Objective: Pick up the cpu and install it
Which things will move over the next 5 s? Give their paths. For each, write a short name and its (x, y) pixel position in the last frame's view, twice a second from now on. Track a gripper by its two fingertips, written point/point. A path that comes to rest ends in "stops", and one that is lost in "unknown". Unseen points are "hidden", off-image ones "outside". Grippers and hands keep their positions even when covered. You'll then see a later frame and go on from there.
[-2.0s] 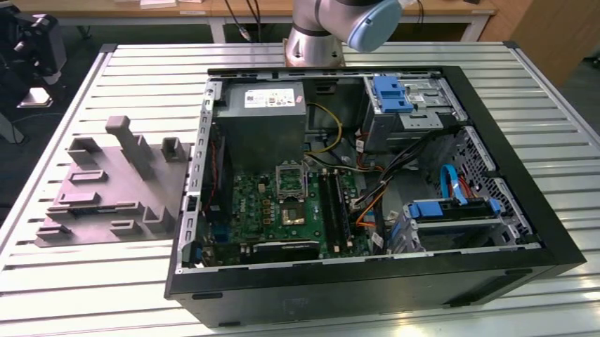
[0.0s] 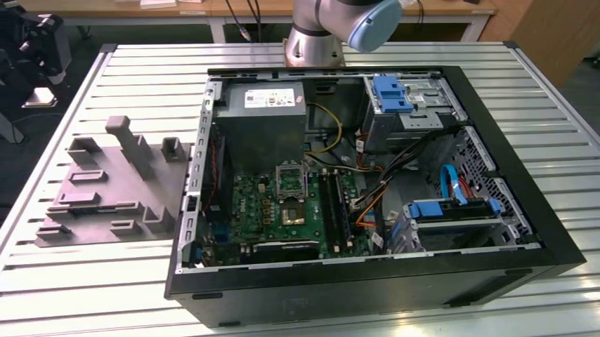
silver square CPU: (40, 97) (42, 97) (44, 97) (45, 97) (46, 97) (48, 97) (49, 97) (50, 97) stops
gripper: (64, 103)/(34, 104) (66, 103)/(35, 104) (67, 103)/(37, 104) (68, 103)/(38, 104) (70, 103)/(40, 104) (71, 103)/(41, 104) (72, 103)/(42, 104) stops

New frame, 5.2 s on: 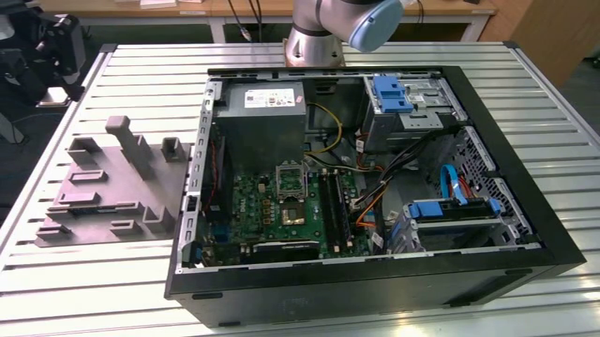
silver square CPU: (54, 96) (56, 96) (58, 96) (59, 96) (60, 96) (61, 96) (63, 96) (64, 96) stops
gripper: (77, 102)/(47, 103) (79, 102)/(49, 103) (80, 102)/(50, 103) (82, 102)/(52, 103) (83, 102)/(53, 103) (85, 102)/(55, 103) (86, 102)/(56, 103) stops

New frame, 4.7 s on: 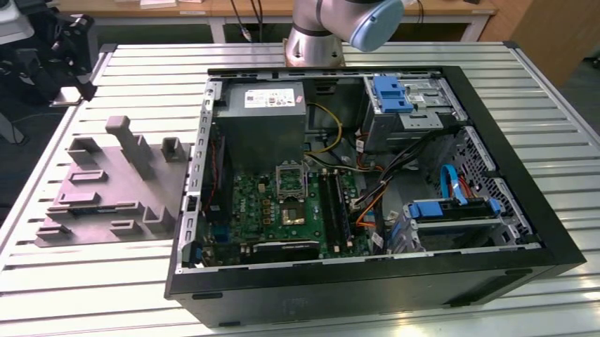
silver square CPU: (67, 96) (69, 96) (70, 96) (71, 96) (72, 96) (73, 96) (75, 96) (76, 96) stops
gripper: (90, 102)/(60, 103) (91, 102)/(61, 103) (92, 102)/(62, 103) (93, 102)/(63, 103) (94, 101)/(64, 103) (96, 101)/(66, 103) (97, 101)/(67, 102) (98, 101)/(68, 102) stops

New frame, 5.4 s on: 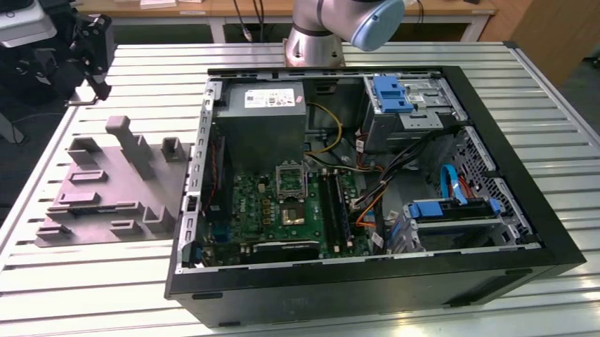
silver square CPU: (82, 95) (83, 95) (85, 95) (87, 95) (88, 95) (90, 95) (91, 95) (92, 95) stops
gripper: (104, 101)/(75, 102) (107, 101)/(77, 102) (108, 101)/(78, 102) (109, 101)/(79, 102) (110, 101)/(80, 102) (111, 101)/(82, 102) (112, 101)/(82, 102) (113, 101)/(83, 102) stops

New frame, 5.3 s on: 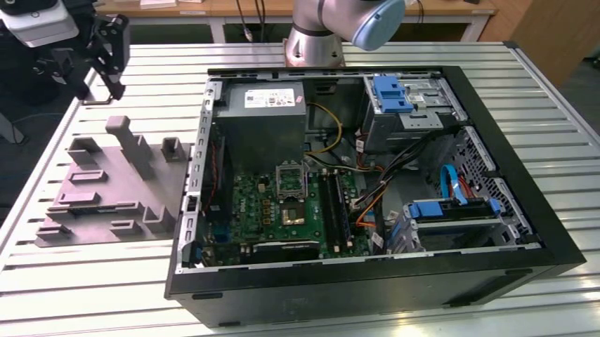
silver square CPU: (97, 95) (98, 95) (100, 95) (102, 95) (105, 95) (113, 95) (121, 94) (131, 94) (141, 94) (150, 94) (158, 94)
gripper: (119, 100)/(89, 101) (120, 100)/(91, 101) (122, 100)/(93, 101) (124, 100)/(95, 101) (126, 100)/(97, 101) (132, 100)/(102, 101) (143, 99)/(114, 100) (153, 99)/(124, 100) (162, 98)/(133, 99) (171, 98)/(141, 99) (177, 98)/(148, 99)

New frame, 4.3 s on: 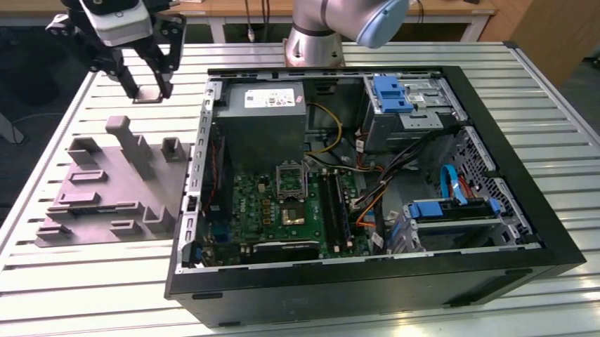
silver square CPU: (147, 94) (155, 94) (163, 93) (170, 93) (176, 93) (183, 93) (189, 93) (196, 93) (203, 92) (209, 92) (212, 92)
gripper: (167, 98)/(138, 99) (175, 98)/(145, 99) (181, 98)/(152, 99) (187, 97)/(158, 98) (194, 97)/(164, 98) (200, 97)/(171, 98) (207, 97)/(178, 98) (213, 96)/(184, 97) (220, 96)/(191, 97) (227, 96)/(198, 97) (229, 96)/(200, 97)

